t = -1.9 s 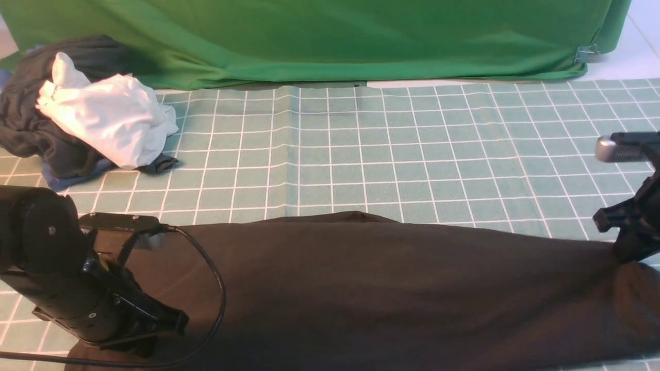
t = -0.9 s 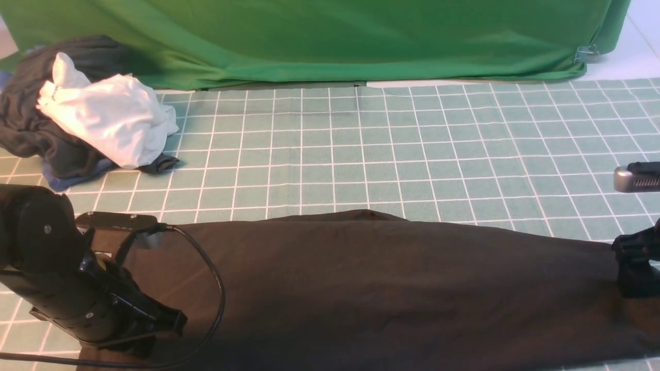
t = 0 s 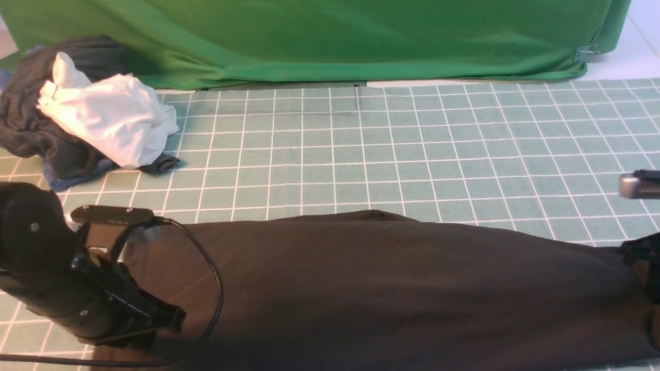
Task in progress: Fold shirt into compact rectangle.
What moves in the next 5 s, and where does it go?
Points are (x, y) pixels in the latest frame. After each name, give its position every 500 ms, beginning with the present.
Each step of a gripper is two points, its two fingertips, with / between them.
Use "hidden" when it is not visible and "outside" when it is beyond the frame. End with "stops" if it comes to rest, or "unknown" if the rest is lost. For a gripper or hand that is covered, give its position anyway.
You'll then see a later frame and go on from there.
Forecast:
dark shirt: (375, 298) (438, 301) (404, 299) (349, 299) (331, 300) (324, 300) (324, 300) (324, 300) (324, 300) (324, 300) (335, 289)
robot's left gripper: (145, 338)/(146, 338) (139, 314)/(139, 315) (149, 307)/(150, 307) (145, 295)/(146, 295) (112, 280)/(113, 280) (105, 276)/(105, 276) (161, 267)/(161, 267) (222, 348)/(222, 348) outside (198, 340)/(198, 340) (148, 343)/(149, 343)
robot's right gripper: (657, 297)/outside outside (560, 216)/(567, 216) (346, 241)/(352, 241) (244, 281)/(250, 280) (184, 308)/(225, 300) (347, 219)/(351, 216) (443, 264)/(445, 263) (454, 247)/(455, 246) (427, 210)/(462, 203) (411, 233)/(448, 227)

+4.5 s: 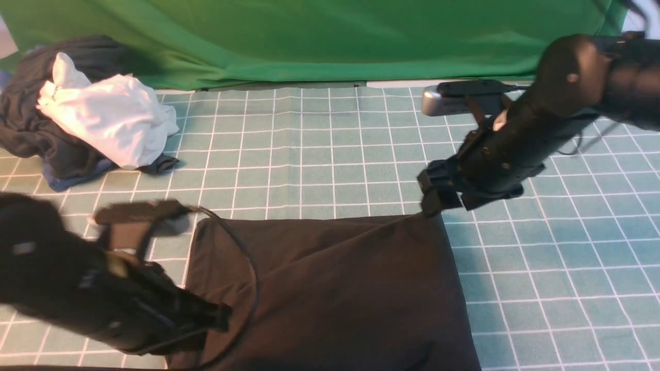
dark shirt: (324, 300) (335, 289) (360, 267) (385, 244) stops
robot's left gripper: (198, 340)/(198, 340) (148, 343)/(149, 343) (129, 342)/(130, 342) (128, 340)/(129, 340) (121, 336)/(122, 336) (134, 272)/(134, 272) (139, 196)/(140, 196) (137, 182)/(139, 182) (133, 180)/(134, 180) (16, 247)/(18, 247) (42, 312)/(43, 312)
robot's right gripper: (427, 210)/(462, 203) (411, 233)/(448, 227) (425, 201)/(431, 200) (466, 160)/(480, 162) (544, 52)/(548, 51) outside outside outside outside outside outside

